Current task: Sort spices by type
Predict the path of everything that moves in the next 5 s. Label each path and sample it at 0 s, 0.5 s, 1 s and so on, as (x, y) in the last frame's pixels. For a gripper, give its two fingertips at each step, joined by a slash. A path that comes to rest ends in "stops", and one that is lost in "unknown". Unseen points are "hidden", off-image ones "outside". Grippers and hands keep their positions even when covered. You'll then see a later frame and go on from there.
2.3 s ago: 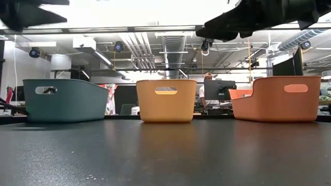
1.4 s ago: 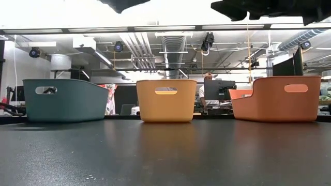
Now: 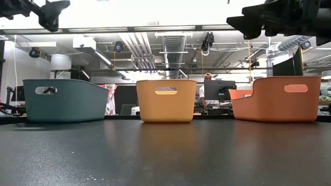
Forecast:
left gripper: (49, 0)/(70, 3) (59, 7)/(79, 25) (67, 24)/(84, 41) (69, 35)/(86, 49) (70, 34)/(86, 49) (70, 32)/(86, 48) (69, 31)/(86, 48) (69, 30)/(86, 45) (70, 29)/(86, 44) (70, 32)/(86, 47) (70, 34)/(86, 49)
right gripper: (242, 11)/(227, 21) (246, 13)/(230, 22) (257, 4)/(243, 10) (276, 0)/(261, 2) (281, 4)/(263, 10) (276, 12)/(258, 22) (274, 14)/(257, 27) stops

